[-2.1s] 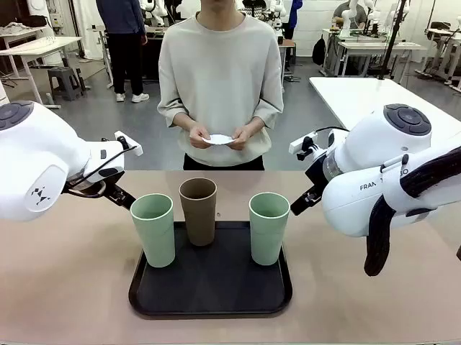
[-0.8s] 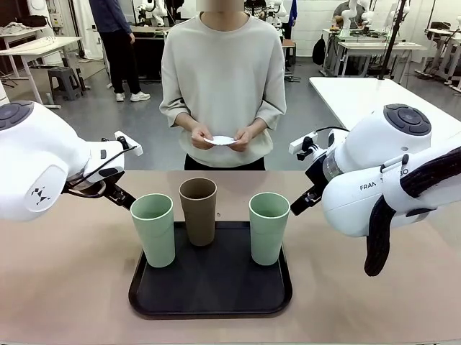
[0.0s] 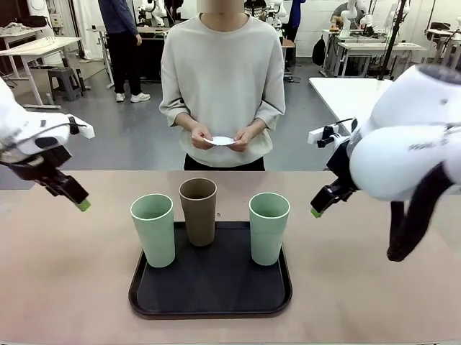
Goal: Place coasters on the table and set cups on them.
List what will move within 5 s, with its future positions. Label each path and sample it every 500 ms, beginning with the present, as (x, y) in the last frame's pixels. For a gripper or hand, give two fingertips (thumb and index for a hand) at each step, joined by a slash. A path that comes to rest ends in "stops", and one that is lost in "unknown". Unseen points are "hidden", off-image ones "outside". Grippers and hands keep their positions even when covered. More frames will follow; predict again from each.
white paper coaster: (220, 141) (220, 141) (220, 142) (219, 143) (219, 143) (219, 143) (229, 146) (266, 152) (325, 189) (337, 198) (337, 198)
hand on the left: (212, 140)/(214, 145) (212, 141)/(214, 146) (211, 141)/(213, 147) (210, 142)/(212, 147) (209, 142)/(212, 147) (209, 142)/(211, 147) (208, 141)/(211, 147) (207, 137)/(214, 144) (204, 137)/(211, 143) (203, 138)/(209, 144) (206, 142)/(211, 146)
hand on the right: (234, 139)/(228, 146) (234, 140)/(228, 147) (233, 141)/(228, 147) (233, 142)/(228, 148) (232, 142)/(228, 148) (232, 142)/(229, 147) (242, 144)/(239, 150) (277, 152)/(274, 157) (328, 188)/(336, 181) (339, 196)/(357, 187) (253, 151)/(251, 161)
robot's left gripper: (88, 207)/(63, 193) (65, 214)/(41, 202) (69, 217)/(47, 204) (58, 178)/(49, 195) (10, 183)/(13, 217) outside outside stops
robot's right gripper: (339, 198)/(313, 212) (377, 216)/(345, 235) (368, 215)/(338, 234) (388, 213)/(366, 201) (431, 228)/(427, 195) outside outside stops

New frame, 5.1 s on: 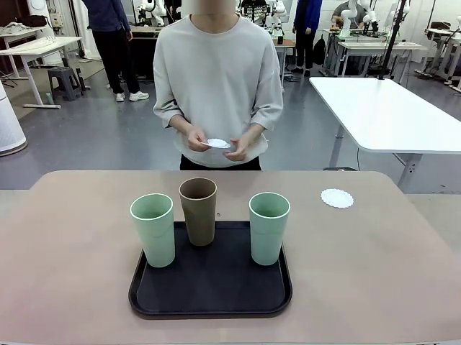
white paper coaster: (216, 144) (210, 149) (206, 149) (210, 148) (216, 147) (218, 146) (219, 145) (220, 143) stops
hand on the left: (207, 142)/(211, 147) (201, 147)/(204, 152) (198, 148)/(201, 153) (202, 147)/(205, 152) (209, 146)/(212, 151) (211, 146)/(213, 150) (212, 145)/(215, 149) (212, 143)/(215, 148) (212, 141)/(216, 146) stops
hand on the right: (231, 140)/(224, 154) (215, 149)/(216, 155) (211, 150)/(212, 155) (215, 148)/(216, 153) (223, 147)/(222, 151) (225, 146)/(224, 150) (226, 144)/(225, 149) (228, 142)/(227, 147) (229, 141)/(228, 145) stops
robot's right gripper: outside (454, 225)/(449, 206) (383, 203)/(381, 219) (341, 179)/(340, 213) (338, 177)/(336, 210) (333, 157)/(333, 188) (323, 173)/(335, 203) (329, 193)/(345, 221) (332, 196)/(348, 223) (323, 200)/(344, 226) (322, 197)/(343, 223)

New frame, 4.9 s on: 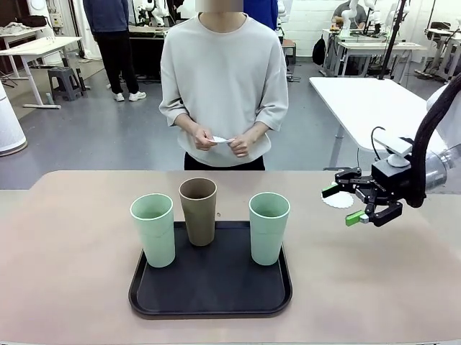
light green cup: (268, 228) (268, 228) (268, 228) (268, 228) (268, 228) (268, 228) (268, 228) (268, 228) (268, 228) (268, 228) (275, 214)
white paper coaster: (220, 140) (223, 140) (222, 133) stops
hand on the left: (212, 139)/(217, 144) (218, 138)/(215, 142) (220, 128)/(220, 138) (216, 126)/(218, 136) (214, 125)/(217, 135) (215, 128)/(216, 135) (214, 130)/(215, 137) stops
hand on the right: (230, 140)/(229, 144) (231, 142)/(233, 146) (230, 136)/(230, 141) (231, 134)/(230, 139) (232, 133)/(230, 137) stops
robot's right gripper: (323, 196)/(344, 221) (312, 203)/(331, 228) (301, 204)/(318, 229) (292, 206)/(308, 229) (280, 213)/(296, 236) (273, 216)/(289, 238) (268, 217)/(284, 240) (262, 222)/(278, 245) (256, 225)/(272, 247) (253, 233)/(258, 241) (252, 228)/(263, 241)

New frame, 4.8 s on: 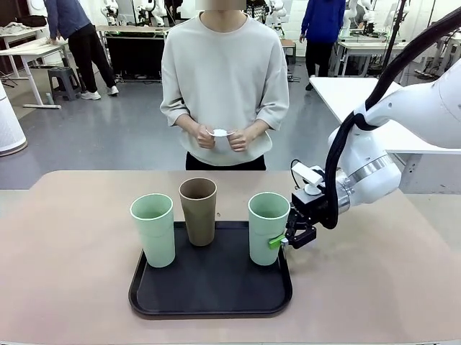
light green cup: (267, 228) (287, 193) (303, 167) (312, 155) (326, 141) (359, 120) (372, 100) (374, 95) (373, 99) (368, 120) (362, 140)
robot's right gripper: (251, 225)/(267, 245) (259, 209)/(273, 229) (291, 148)/(307, 172) (296, 144)/(311, 168) (302, 139)/(316, 161) (343, 119)/(353, 136) (358, 96)/(365, 107) (359, 94)/(365, 105) (358, 97)/(364, 108) (356, 120)/(361, 128) (348, 142)/(355, 150)

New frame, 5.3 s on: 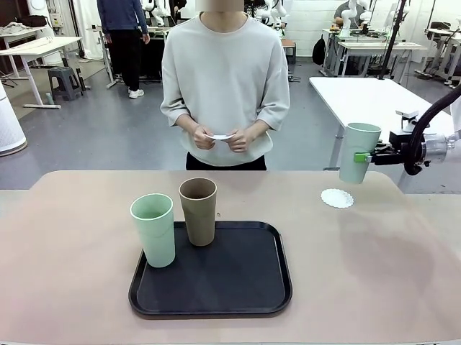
light green cup: (358, 152) (357, 155) (354, 158) (347, 165) (346, 168) (345, 170) (344, 172) stops
robot's right gripper: (347, 151)/(354, 158) (347, 152)/(353, 160) (344, 155)/(351, 163) (334, 162)/(342, 173) (334, 165)/(343, 177) (334, 167)/(341, 178) (333, 168)/(340, 179) (333, 168)/(340, 179) (332, 171)/(340, 181) (333, 172)/(342, 184) (334, 173)/(342, 184)

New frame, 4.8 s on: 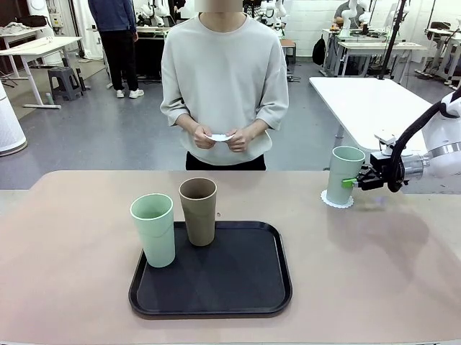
robot's right gripper: (333, 172)/(342, 184) (335, 173)/(344, 184) (339, 174)/(347, 185) (340, 175)/(348, 185) (342, 179)/(350, 189) (347, 179)/(355, 189) (359, 181)/(367, 190) (386, 174)/(385, 184) (385, 176)/(368, 184) (393, 154)/(366, 160) (392, 154)/(366, 160)

